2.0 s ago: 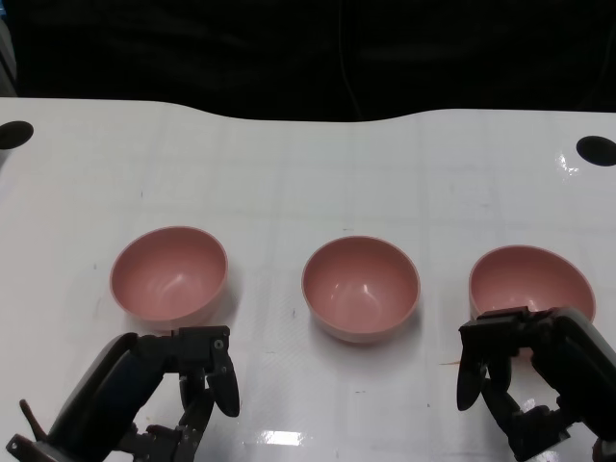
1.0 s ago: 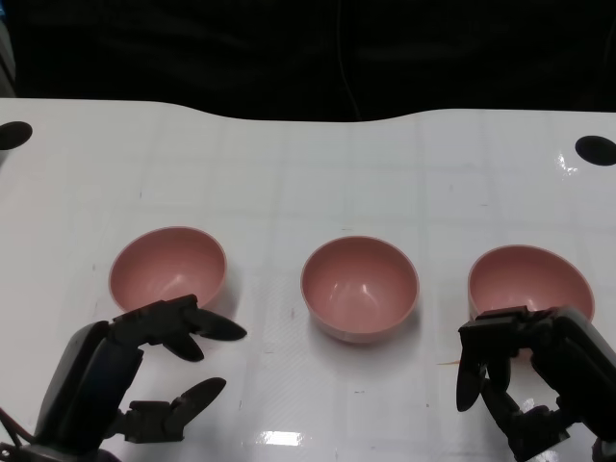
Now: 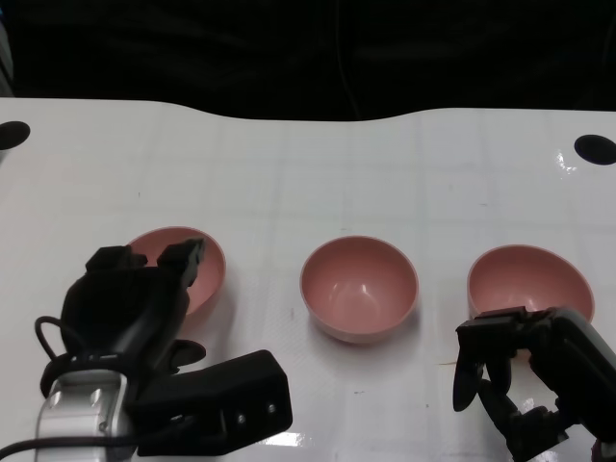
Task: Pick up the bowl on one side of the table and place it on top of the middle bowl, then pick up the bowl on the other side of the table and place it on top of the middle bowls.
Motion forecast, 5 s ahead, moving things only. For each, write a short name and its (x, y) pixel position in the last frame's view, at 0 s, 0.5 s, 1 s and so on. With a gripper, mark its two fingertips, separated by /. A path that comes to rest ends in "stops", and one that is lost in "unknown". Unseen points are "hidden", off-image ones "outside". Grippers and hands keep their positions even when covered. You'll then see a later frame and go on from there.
pink bowl: (168, 278) (168, 278) (170, 262) (211, 224) (304, 214) (356, 239) (359, 272) (360, 285) stops
left gripper: (205, 351)/(203, 242) (198, 355)/(200, 287) (198, 324)/(206, 283) (236, 288)/(242, 251) (306, 284)/(308, 246) (341, 309)/(357, 268) (335, 331)/(378, 271) (341, 354)/(393, 264) (322, 352)/(362, 233) (265, 358)/(306, 321) (227, 369)/(264, 395)
right gripper: (480, 380)/(458, 411) (478, 379)/(456, 410) (475, 379)/(453, 409) (472, 378)/(449, 407) (470, 379)/(447, 409) (466, 382)/(443, 412) (464, 383)/(441, 415) (462, 384)/(439, 416) (461, 382)/(438, 414) (463, 377)/(438, 407) (461, 356)/(423, 342)

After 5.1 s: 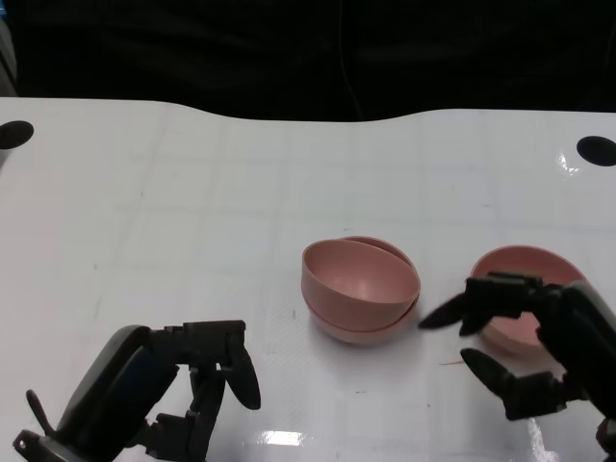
pink bowl: (531, 300) (531, 300) (531, 300) (531, 300) (521, 279) (497, 231) (471, 192) (407, 212) (369, 252) (353, 272) (355, 272)
right gripper: (461, 351)/(419, 326) (504, 353)/(468, 251) (523, 367)/(485, 259) (520, 369)/(484, 292) (500, 343)/(476, 298) (475, 298)/(462, 270) (448, 265)/(438, 243) (404, 282)/(390, 257) (377, 313)/(358, 282) (370, 309)/(329, 257) (391, 337)/(348, 256)

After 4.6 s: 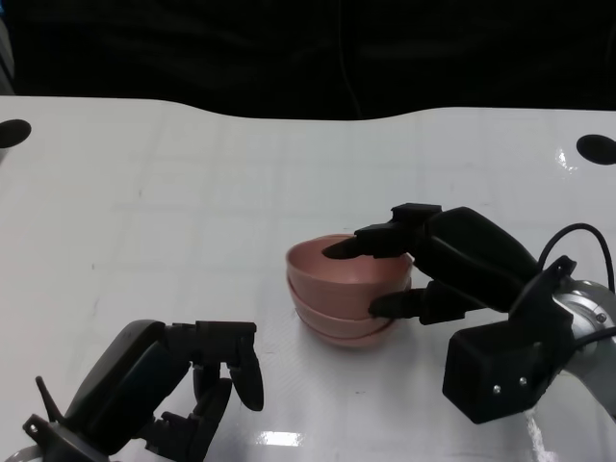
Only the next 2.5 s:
pink bowl: (349, 291) (355, 287) (360, 284) stops
pink bowl: (349, 276) (356, 271) (362, 267) (367, 265) stops
right gripper: (369, 308)/(323, 252) (397, 344)/(354, 257) (425, 379)/(385, 262) (441, 381)/(406, 291) (461, 370)/(423, 346) (481, 379)/(451, 395)

